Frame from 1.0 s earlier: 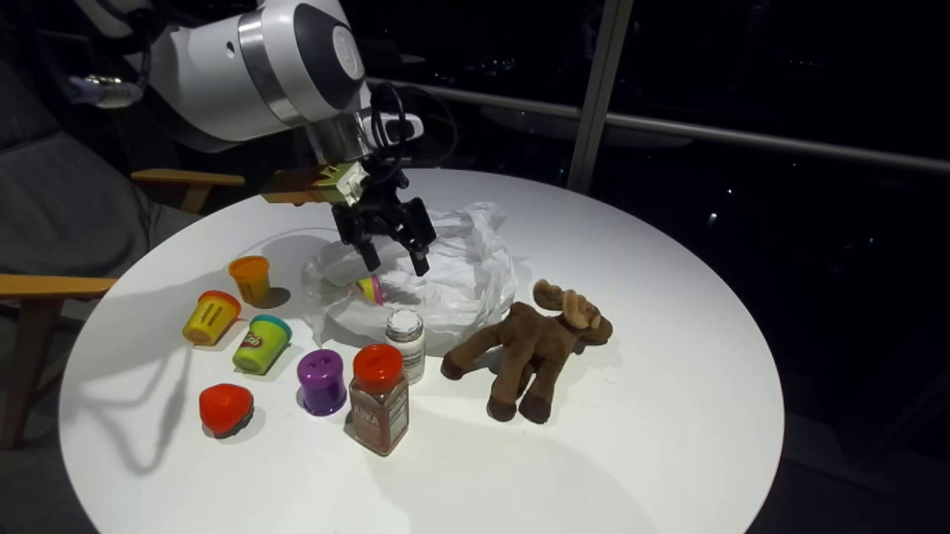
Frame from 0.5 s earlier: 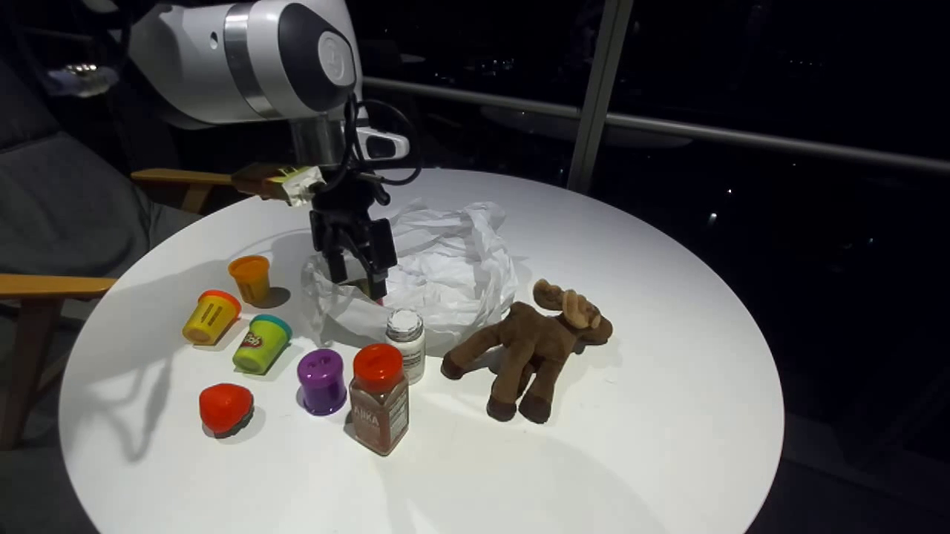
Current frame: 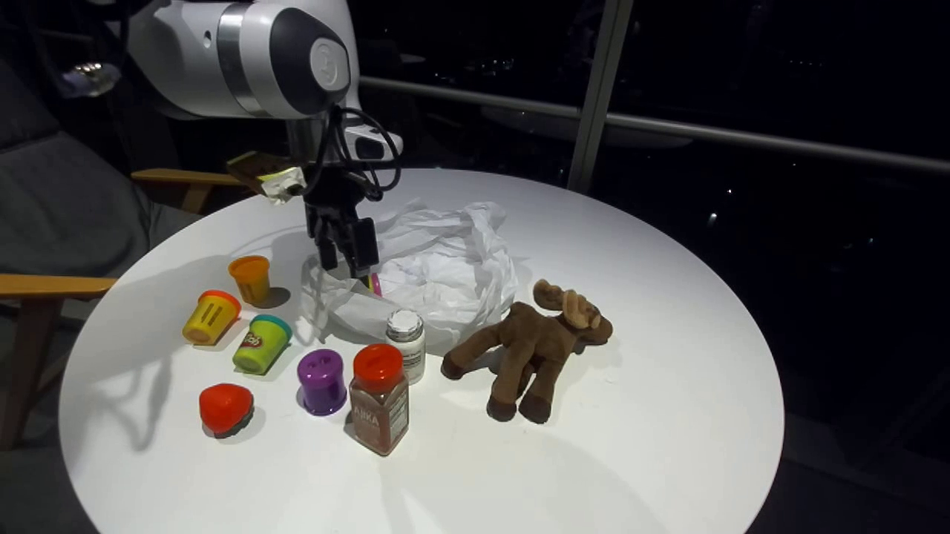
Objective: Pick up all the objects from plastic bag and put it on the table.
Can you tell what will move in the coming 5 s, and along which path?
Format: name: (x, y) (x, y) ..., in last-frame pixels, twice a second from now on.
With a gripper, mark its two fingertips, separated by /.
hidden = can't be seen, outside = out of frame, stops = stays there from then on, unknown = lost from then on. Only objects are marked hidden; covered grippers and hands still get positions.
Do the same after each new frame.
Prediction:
yellow-green play-dough tub with pink lid: (361, 286) (363, 289) (384, 280) (407, 219) (312, 187) (123, 251) (56, 359) (56, 373) (155, 353) (235, 333) (260, 312)
gripper: (361, 290)/(331, 270) (367, 300)/(343, 280) (375, 296)/(364, 285) (410, 230)/(397, 221) (312, 188)/(292, 178) (119, 265)/(86, 251) (53, 373)/(11, 361) (50, 384)/(8, 375) (173, 351)/(135, 347) (248, 349)/(218, 345) (266, 319)/(240, 315)

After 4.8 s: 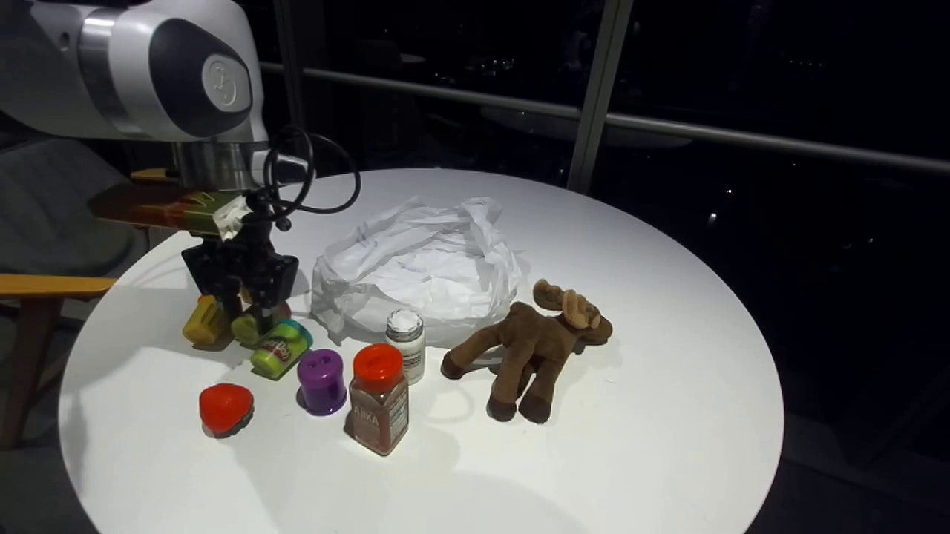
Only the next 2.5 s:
yellow-green play-dough tub with pink lid: (260, 320) (261, 299) (264, 286) (263, 280) stops
green play-dough tub with teal lid: (281, 347) (262, 341) stops
small orange play-dough tub: (251, 280) (249, 272) (251, 263) (251, 256) stops
gripper: (265, 330)/(238, 325) (265, 309)/(240, 305) (268, 294)/(244, 290) (283, 282)/(243, 277) (315, 237)/(264, 231) (299, 208)/(241, 202)

